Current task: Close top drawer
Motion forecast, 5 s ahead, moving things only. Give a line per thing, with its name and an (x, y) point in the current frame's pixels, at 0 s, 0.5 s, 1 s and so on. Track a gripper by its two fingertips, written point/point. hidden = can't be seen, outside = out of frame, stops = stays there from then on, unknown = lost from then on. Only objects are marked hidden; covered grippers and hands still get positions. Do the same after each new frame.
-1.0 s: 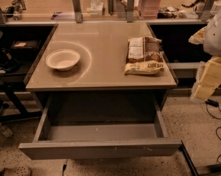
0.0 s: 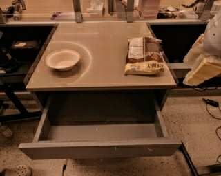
gray top drawer: (101, 124) (101, 124) (101, 124) (101, 124) (101, 124) (101, 124) (101, 124) (101, 124) (101, 124) (100, 119) (100, 117)
robot gripper with yellow fingers: (184, 61)/(184, 82) (185, 70)/(186, 84) (187, 79)/(187, 86) (186, 115)/(187, 124) (179, 146)/(181, 155) (175, 153)/(177, 162) (155, 167)/(156, 172) (135, 171)/(136, 174) (125, 162)/(125, 168) (122, 156)/(122, 162) (121, 153)/(121, 159)

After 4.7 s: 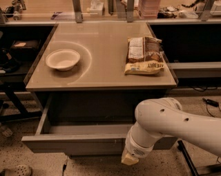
gray top drawer: (100, 119) (100, 117) (100, 112) (100, 106) (100, 103) (100, 101) (100, 101) (100, 99) (100, 97) (100, 95) (100, 95)
robot gripper with yellow fingers: (123, 156)/(122, 162) (120, 152)/(120, 158) (120, 146)/(119, 151) (121, 137)/(120, 142) (122, 123)/(121, 128) (125, 118)/(124, 123) (124, 121)/(123, 126) (125, 118)/(124, 122) (126, 114)/(125, 119) (126, 112)/(125, 116) (130, 114)/(129, 118)

